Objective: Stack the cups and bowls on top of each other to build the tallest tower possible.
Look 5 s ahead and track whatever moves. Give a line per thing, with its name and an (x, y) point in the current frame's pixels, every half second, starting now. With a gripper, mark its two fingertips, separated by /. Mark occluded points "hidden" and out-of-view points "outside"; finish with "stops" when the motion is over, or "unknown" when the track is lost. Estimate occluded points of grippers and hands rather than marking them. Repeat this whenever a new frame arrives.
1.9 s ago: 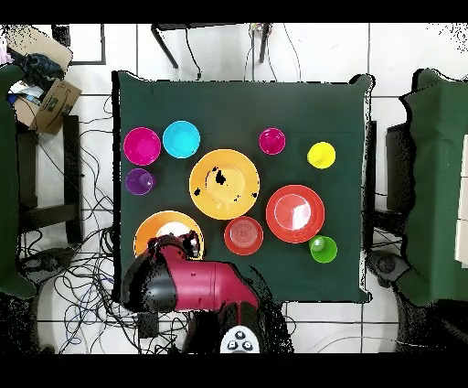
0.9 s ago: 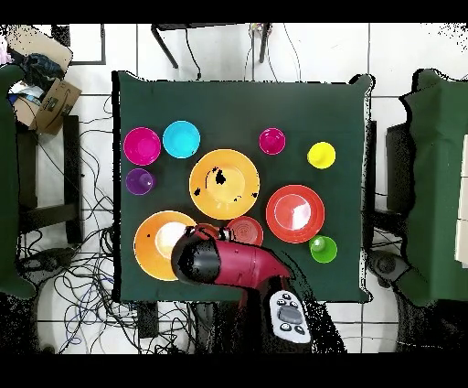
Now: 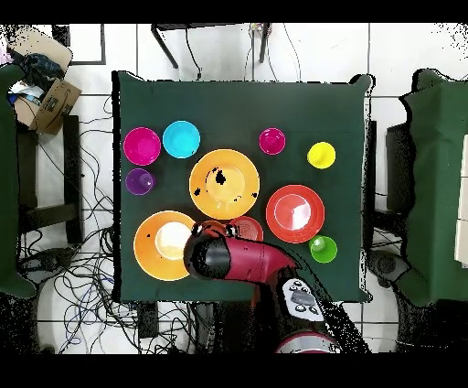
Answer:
gripper: (210, 224)/(224, 224) (208, 224)/(222, 224) (208, 225)/(222, 224) (211, 224)/(225, 223) (218, 227)/(231, 226) (220, 230)/(233, 229) (221, 231)/(234, 230) (223, 236)/(236, 235) stops

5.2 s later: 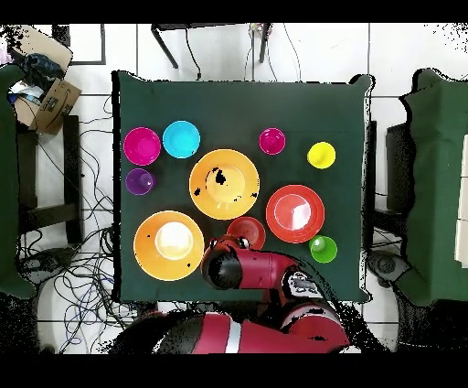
small red bowl: (246, 236) (247, 235) (247, 235) (247, 235) (248, 235) (253, 235) (252, 233) (253, 228) (251, 224) (245, 218) (243, 209)
gripper: (226, 237)/(239, 236) (226, 237)/(239, 236) (227, 237)/(240, 236) (227, 237)/(240, 236) (227, 237)/(240, 236) (233, 237)/(233, 237) (233, 237)/(233, 237) (235, 228)/(235, 228) (234, 230)/(234, 230) (224, 219)/(224, 219) (224, 209)/(224, 209)

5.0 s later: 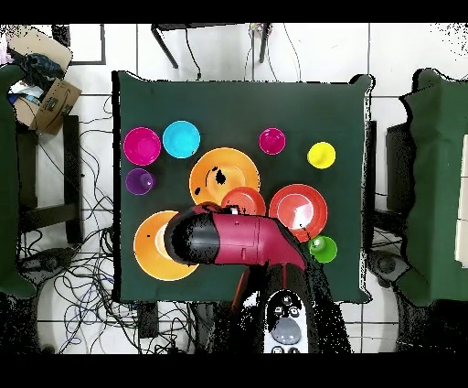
small red bowl: (243, 209) (246, 209) (250, 212) (258, 213) (262, 213) (267, 214) (268, 214) (268, 214) (266, 216) (264, 220) (251, 227)
gripper: (224, 209)/(224, 209) (227, 209)/(227, 209) (230, 212)/(230, 212) (239, 213)/(239, 213) (243, 214)/(243, 214) (248, 214)/(248, 214) (248, 214)/(248, 214) (247, 215)/(247, 215) (247, 216)/(247, 216) (246, 221)/(246, 221) (236, 230)/(236, 230)

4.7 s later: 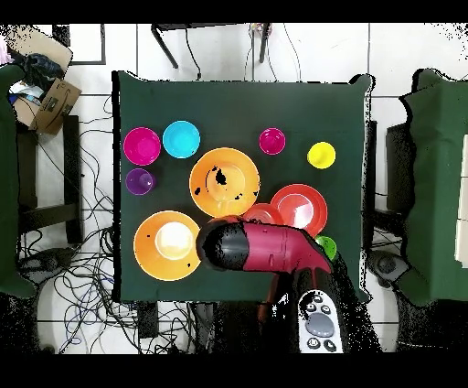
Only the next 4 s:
small red bowl: (262, 223) (245, 229) (237, 235) (237, 238) (241, 240) (241, 242) (245, 243) stops
gripper: (244, 225)/(244, 225) (225, 232)/(225, 232) (213, 237)/(213, 237) (219, 243)/(219, 243) (224, 247)/(224, 247) (223, 248)/(223, 248) (226, 249)/(226, 249) stops

